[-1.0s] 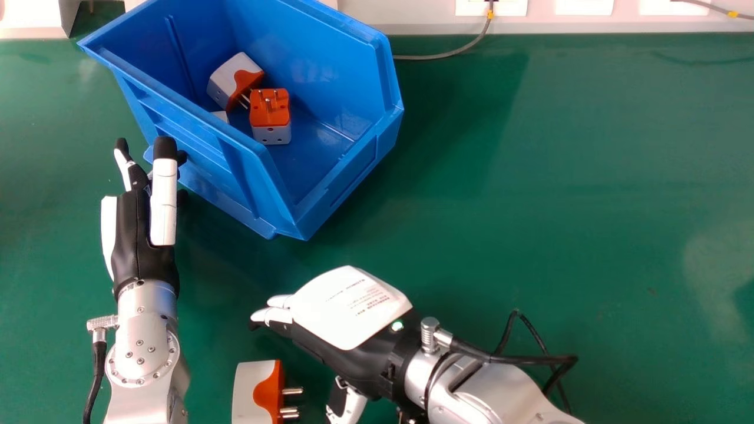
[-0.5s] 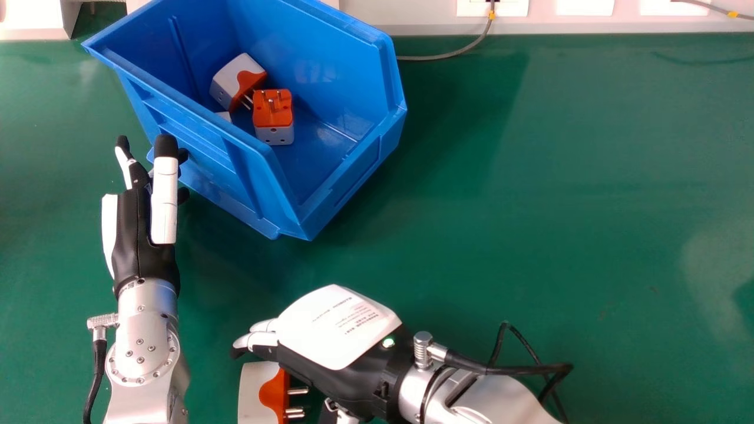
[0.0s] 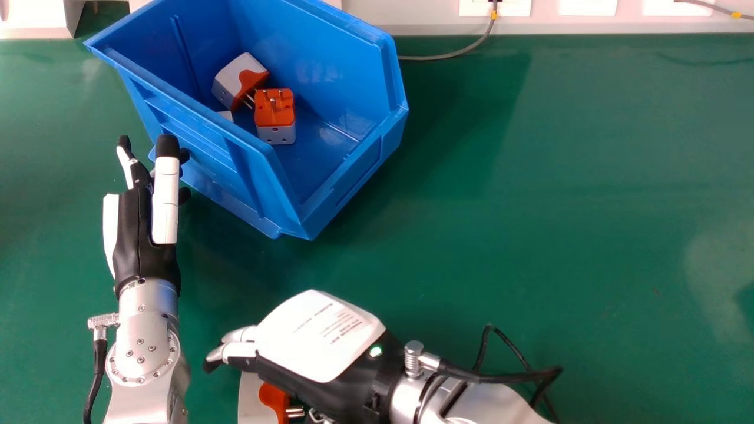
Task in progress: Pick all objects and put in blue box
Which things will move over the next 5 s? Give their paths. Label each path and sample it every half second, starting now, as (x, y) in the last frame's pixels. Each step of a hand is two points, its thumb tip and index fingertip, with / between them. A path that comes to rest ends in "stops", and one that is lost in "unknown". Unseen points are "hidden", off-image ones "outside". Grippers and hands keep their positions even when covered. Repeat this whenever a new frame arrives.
white and orange plug adapter: (267, 397) (272, 399) (276, 401) (278, 400) (272, 412) (280, 421) hidden hidden (323, 267) (375, 184) (371, 110)
right robot hand: (283, 423)/(207, 366) (281, 423)/(220, 373) (279, 423)/(232, 380) (277, 423)/(238, 382) (263, 423)/(233, 402) (267, 423)/(242, 421) (262, 423)/(237, 423) (269, 391)/(247, 366) (285, 336)/(270, 269) (333, 236)/(334, 156) (326, 161)/(328, 73)

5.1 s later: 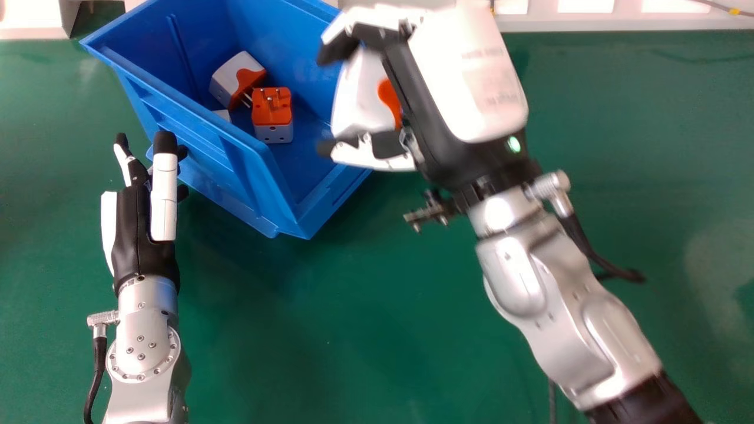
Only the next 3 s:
white and orange plug adapter: (366, 97) (317, 71) (295, 104) (284, 140) (276, 170) (275, 169) (266, 172)
left robot hand: (165, 135)/(184, 151) (167, 136)/(186, 151) (167, 135)/(186, 151) (166, 135)/(184, 150) (165, 135)/(183, 150) (164, 140)/(183, 153) (137, 144)/(163, 154)
right robot hand: (322, 148)/(323, 58) (285, 124)/(271, 43) (276, 137)/(254, 55) (266, 138)/(249, 24) (253, 137)/(245, 0) (387, 199)/(447, 25) (470, 160)/(529, 94)

